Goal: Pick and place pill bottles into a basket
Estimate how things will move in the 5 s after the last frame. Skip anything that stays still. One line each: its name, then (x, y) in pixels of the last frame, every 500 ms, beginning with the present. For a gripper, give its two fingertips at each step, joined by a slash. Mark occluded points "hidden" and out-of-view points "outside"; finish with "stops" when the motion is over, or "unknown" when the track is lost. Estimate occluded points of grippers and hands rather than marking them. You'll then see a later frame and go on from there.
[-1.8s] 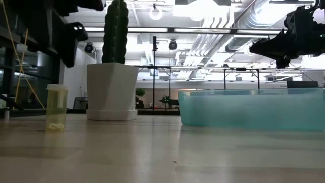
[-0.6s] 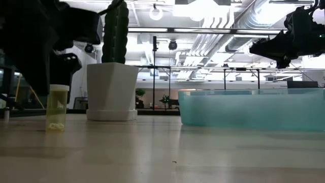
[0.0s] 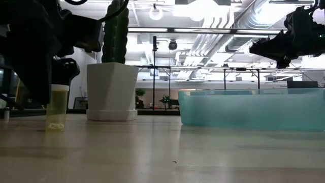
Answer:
yellow pill bottle: (57, 108) (57, 108) (56, 108) (53, 107) (51, 107) (61, 95) (107, 71) (158, 55) (187, 65) (238, 120) (242, 120)
robot's left gripper: (65, 111)/(47, 106) (69, 110)/(51, 104) (67, 109)/(55, 105) (60, 109)/(52, 105) (60, 109)/(52, 105) (64, 103)/(55, 98) (113, 73)/(110, 65) (164, 50)/(166, 44) (193, 55)/(197, 50) (205, 61)/(209, 57) (185, 37)/(187, 33)

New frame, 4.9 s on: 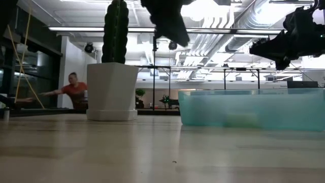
cactus in white pot: (113, 69) (106, 68) (106, 68) (115, 68) stops
robot's left gripper: (188, 46)/(191, 41) (144, 7)/(144, 5) outside outside (83, 37)/(82, 35) (83, 43)/(82, 42) stops
robot's right gripper: (250, 51)/(250, 51) (251, 50)/(251, 50) (252, 48)/(252, 48) (252, 47)/(252, 47) (254, 41)/(254, 41) (253, 44)/(253, 44) (256, 48)/(256, 48) stops

